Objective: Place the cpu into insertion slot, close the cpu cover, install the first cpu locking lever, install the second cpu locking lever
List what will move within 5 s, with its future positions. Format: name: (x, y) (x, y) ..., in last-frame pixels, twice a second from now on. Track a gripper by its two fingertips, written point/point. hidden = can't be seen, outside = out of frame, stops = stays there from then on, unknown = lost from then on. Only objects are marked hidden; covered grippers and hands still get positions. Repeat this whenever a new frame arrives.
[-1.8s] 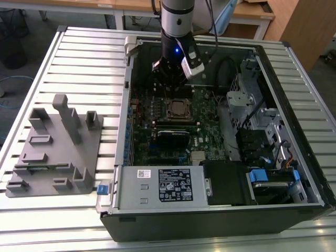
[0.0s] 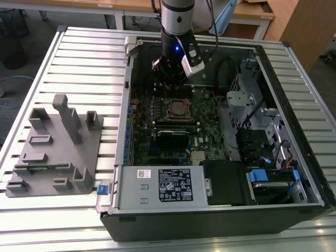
black robot gripper: (171, 96)/(173, 96) (170, 96)/(172, 96) (168, 96)/(170, 96) (166, 96)/(168, 96) (166, 96)/(168, 96) (165, 96)/(167, 96) (164, 96)/(166, 96) stops

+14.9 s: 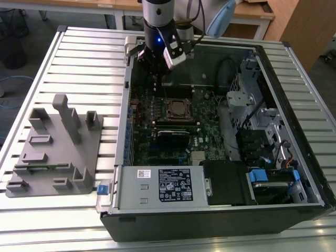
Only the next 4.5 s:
metal CPU locking lever: (164, 91) (164, 91) (164, 91) (164, 91) (165, 91) (165, 91) (166, 90) (169, 91) (172, 92) (175, 93)
black robot gripper: (158, 86)/(160, 86) (158, 86)/(160, 86) (158, 86)/(160, 86) (158, 86)/(160, 86) (158, 86)/(160, 86) (160, 86)/(162, 86) (162, 86)/(164, 86) (164, 86)/(166, 86) (167, 86)/(169, 86) (169, 86)/(171, 86)

